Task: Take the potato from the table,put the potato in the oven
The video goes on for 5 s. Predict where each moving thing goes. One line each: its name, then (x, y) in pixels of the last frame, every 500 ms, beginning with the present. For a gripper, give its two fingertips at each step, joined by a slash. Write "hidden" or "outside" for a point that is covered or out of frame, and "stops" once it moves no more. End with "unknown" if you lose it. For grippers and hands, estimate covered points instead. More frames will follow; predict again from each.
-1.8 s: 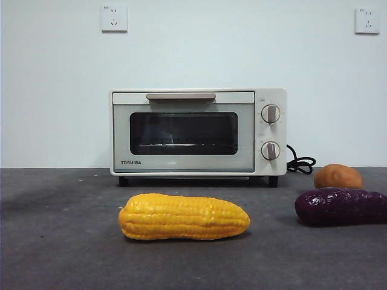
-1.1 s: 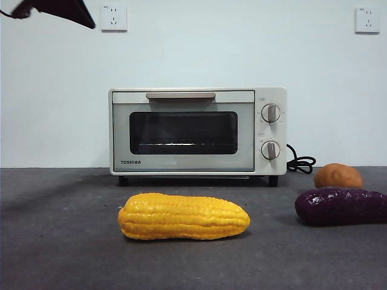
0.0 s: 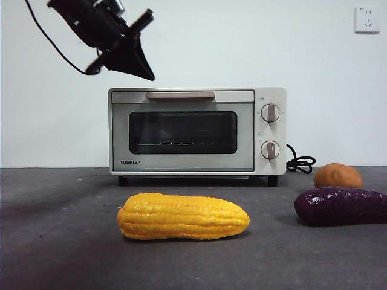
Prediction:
oven door with glass window: (183, 132) (183, 132) (183, 132) (182, 137) (181, 143) (180, 155) (179, 172) stops
left gripper: (152, 80)/(155, 78) (163, 93)/(166, 91) (157, 95)/(160, 94) (152, 111)/(155, 109) (147, 125)/(150, 124) (145, 144)/(149, 143) (144, 166)/(148, 165) (140, 124)/(144, 123) (141, 25)/(146, 24) outside outside
right gripper: outside outside outside outside outside outside outside outside outside (310, 101)/(364, 115) (306, 172)/(359, 177)

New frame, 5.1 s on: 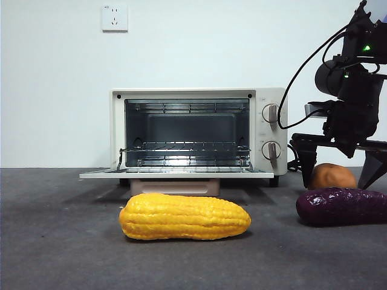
brown potato: (332, 179) (350, 176) (325, 50) (224, 20) (189, 66) (180, 108) (179, 117) (181, 123) (184, 130) (184, 131) (184, 133)
right gripper: (306, 187)/(359, 190) (323, 184)/(369, 182) (294, 53)/(345, 56) (197, 11)/(244, 33) (167, 56)/(206, 78) (162, 99)/(195, 116) (162, 111)/(194, 124) (165, 118)/(195, 129) (168, 125)/(197, 136) (168, 126)/(198, 137) (165, 124)/(202, 137)

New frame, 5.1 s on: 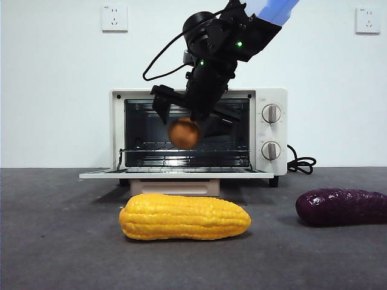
brown potato: (184, 134) (178, 134) (171, 134) stops
left gripper: outside outside outside outside outside outside outside outside (40, 99)/(45, 96) (47, 152)/(51, 150) (62, 181)/(66, 178)
right gripper: (165, 124)/(203, 137) (153, 118)/(194, 133) (153, 121)/(202, 127) (164, 99)/(216, 99) outside outside outside outside outside outside outside

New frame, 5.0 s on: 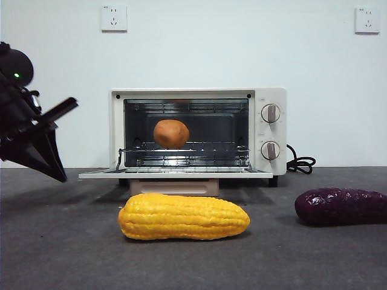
brown potato: (172, 135) (172, 135) (172, 134) (173, 133) (173, 130) (174, 124) (174, 125) (175, 125) (176, 128) (177, 131) (177, 131)
oven door with glass window: (179, 174) (179, 174) (179, 173) (180, 170) (180, 161) (182, 138) (182, 137) (183, 134) stops
left gripper: (63, 182)/(67, 179) (78, 194)/(81, 192) (82, 192)/(85, 190) (85, 187)/(88, 184) (90, 173)/(93, 170) (107, 133)/(110, 131) (111, 125)/(113, 123) (113, 113)/(115, 110) (115, 104)/(118, 102) (117, 94)/(119, 92) (119, 87)/(121, 85)

